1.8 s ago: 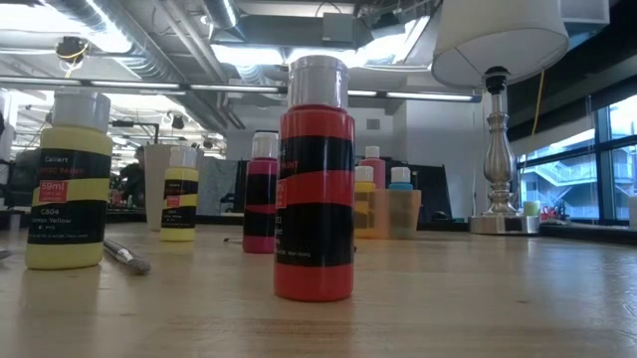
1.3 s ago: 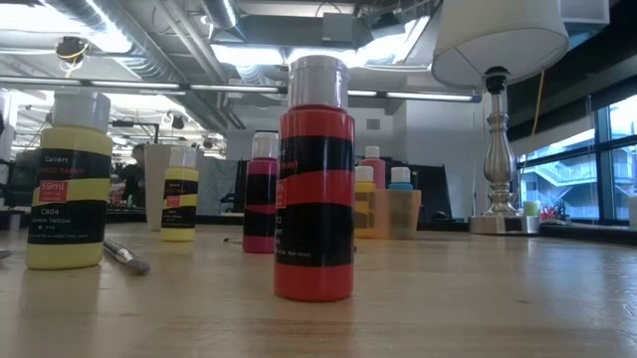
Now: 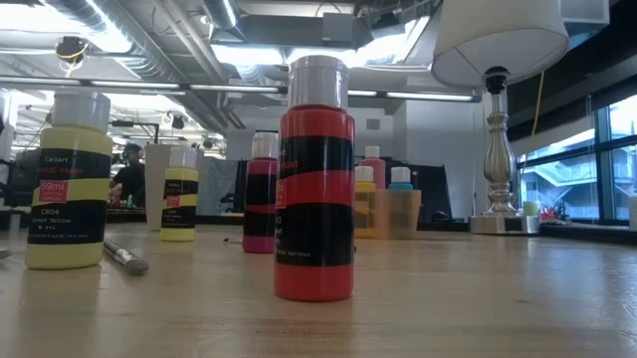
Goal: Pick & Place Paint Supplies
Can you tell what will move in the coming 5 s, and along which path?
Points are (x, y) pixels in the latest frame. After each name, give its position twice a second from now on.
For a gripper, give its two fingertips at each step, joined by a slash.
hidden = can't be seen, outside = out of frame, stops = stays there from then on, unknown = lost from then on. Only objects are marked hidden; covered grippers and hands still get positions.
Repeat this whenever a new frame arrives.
robot's left gripper: outside outside (176, 46)/(142, 39) (155, 75)/(123, 62) (122, 76)/(94, 62) (130, 45)/(87, 14) (146, 73)/(114, 42) (142, 131)/(114, 112) (146, 168)/(130, 159) (150, 180)/(130, 174) (158, 196)/(138, 197)

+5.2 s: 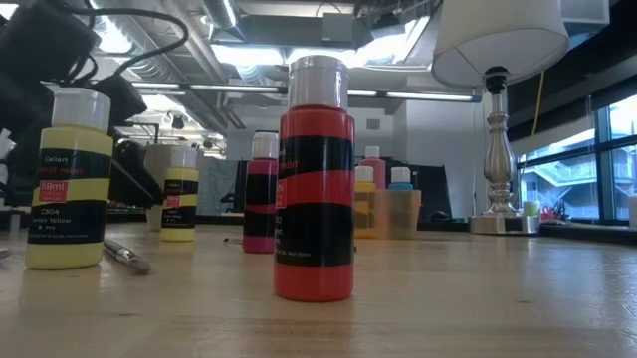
robot's left gripper: (169, 202)/(154, 204) (192, 195)/(176, 193) (187, 207)/(175, 200) (190, 205)/(180, 200) (191, 200)/(183, 196) (191, 198)/(184, 195) (197, 180)/(189, 178) (237, 29)/(232, 22) outside outside outside

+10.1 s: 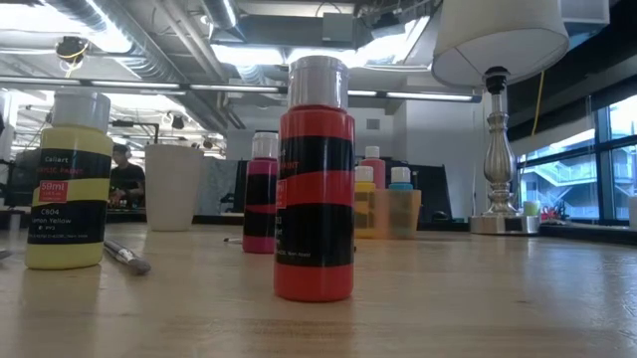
small yellow paint bottle: hidden (418, 47) (397, 81) (371, 123) hidden hidden hidden hidden hidden hidden hidden
robot's right gripper: outside (403, 29)/(411, 31) (349, 68)/(355, 71) (336, 110)/(341, 114) (322, 103)/(327, 110) outside outside outside outside outside outside

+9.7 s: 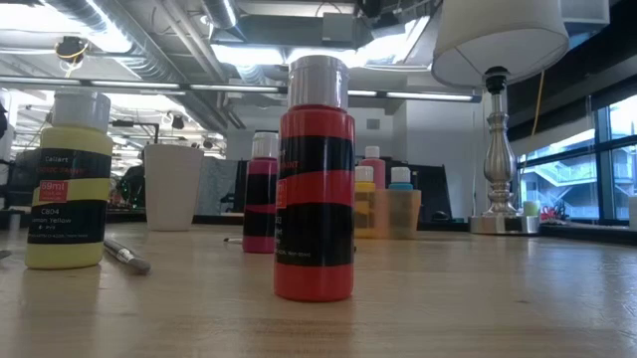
small yellow paint bottle: hidden hidden hidden hidden (331, 34) (376, 92) (384, 140) (384, 166) (381, 183) (381, 193) (381, 198)
robot's right gripper: outside outside outside outside (337, 20)/(343, 34) (376, 76)/(384, 82) (382, 124)/(390, 127) (379, 147)/(388, 149) (375, 163)/(383, 165) (374, 175)/(383, 177) (375, 175)/(384, 177)

